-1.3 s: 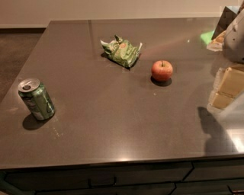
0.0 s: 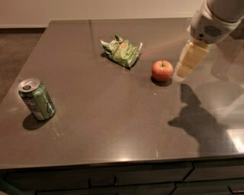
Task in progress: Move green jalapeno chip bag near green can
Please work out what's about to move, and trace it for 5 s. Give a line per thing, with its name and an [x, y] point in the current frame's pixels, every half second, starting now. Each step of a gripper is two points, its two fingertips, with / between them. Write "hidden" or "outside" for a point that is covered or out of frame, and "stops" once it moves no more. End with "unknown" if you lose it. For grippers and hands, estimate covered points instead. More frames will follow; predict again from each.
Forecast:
green jalapeno chip bag: [122, 52] [122, 52] [122, 52] [122, 52] [122, 52] [122, 52] [122, 52] [120, 52] [119, 50] [116, 51] [109, 55]
robot gripper: [178, 79]/[189, 30] [163, 69]/[175, 26] [148, 59]/[162, 22] [139, 60]/[153, 25] [130, 60]/[144, 28] [124, 62]/[137, 33] [118, 62]/[130, 38] [118, 62]/[125, 47] [120, 59]/[123, 51] [120, 59]/[122, 53] [115, 64]/[117, 57]

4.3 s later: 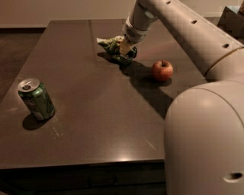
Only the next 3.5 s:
green jalapeno chip bag: [119, 50] [111, 53] [104, 57] [93, 65] [83, 72] [75, 79] [72, 83] [71, 85]
robot gripper: [122, 57]/[124, 51] [117, 62]/[119, 56] [112, 67]/[114, 60] [103, 75]/[105, 67] [93, 82]/[95, 73] [85, 88]/[87, 79] [82, 90]/[84, 82] [80, 92]/[83, 83]

